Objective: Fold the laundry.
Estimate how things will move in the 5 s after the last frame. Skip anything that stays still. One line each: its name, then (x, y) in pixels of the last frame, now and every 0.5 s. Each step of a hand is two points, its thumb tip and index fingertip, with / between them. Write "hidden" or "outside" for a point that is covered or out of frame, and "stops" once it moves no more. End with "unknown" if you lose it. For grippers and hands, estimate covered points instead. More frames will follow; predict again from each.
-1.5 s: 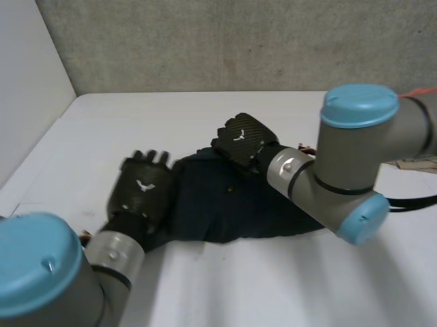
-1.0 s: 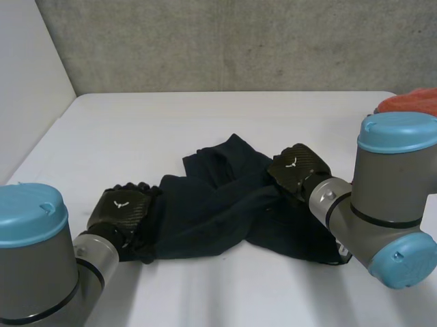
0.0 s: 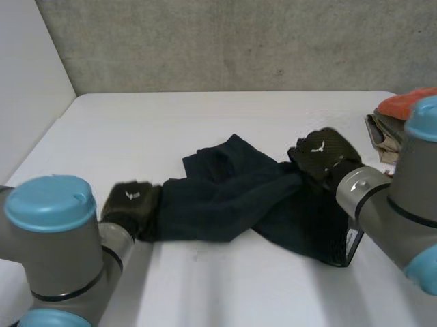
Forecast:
dark navy shorts: (249, 203) (244, 135) (238, 68) (244, 108) (255, 202) (275, 204) (283, 185) (283, 183) (308, 188) (309, 192) (290, 195)
left robot hand: (157, 208)/(157, 189) (149, 123)/(147, 110) (140, 39)/(137, 31) (159, 108)/(154, 96) (177, 217)/(169, 199) (209, 161)/(208, 142) (226, 122)/(231, 91) (215, 133)/(222, 96) (198, 136)/(207, 95) (199, 148)/(208, 108) (212, 167)/(221, 133)
right robot hand: (299, 172)/(290, 153) (318, 104)/(313, 89) (336, 37)/(336, 26) (326, 110)/(323, 96) (335, 221)/(329, 206) (353, 202)/(347, 186) (359, 160)/(352, 134) (361, 217)/(350, 173) (387, 203)/(374, 173) (379, 192)/(366, 166) (346, 199)/(332, 165)

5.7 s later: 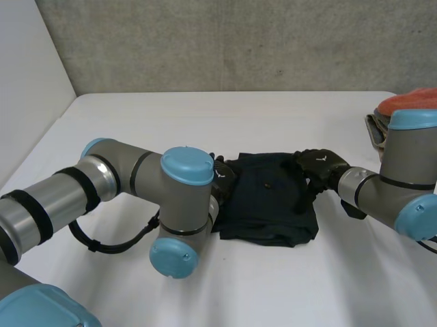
dark navy shorts: (264, 199) (264, 198) (264, 198) (261, 199) (257, 197) (263, 184) (316, 117) (395, 62) (420, 100) (422, 110) (427, 106)
left robot hand: (230, 194)/(239, 168) (232, 197)/(255, 147) (230, 202)/(247, 156) (224, 189)/(251, 130) (220, 184)/(252, 116) (218, 188)/(250, 120) (217, 192)/(248, 122) (215, 192)/(246, 122) stops
right robot hand: (299, 210)/(285, 163) (301, 202)/(284, 152) (305, 202)/(284, 152) (294, 221)/(276, 171) (279, 223)/(266, 178) (284, 196)/(273, 161) (347, 119)/(335, 89) (418, 37)/(404, 5) outside outside outside

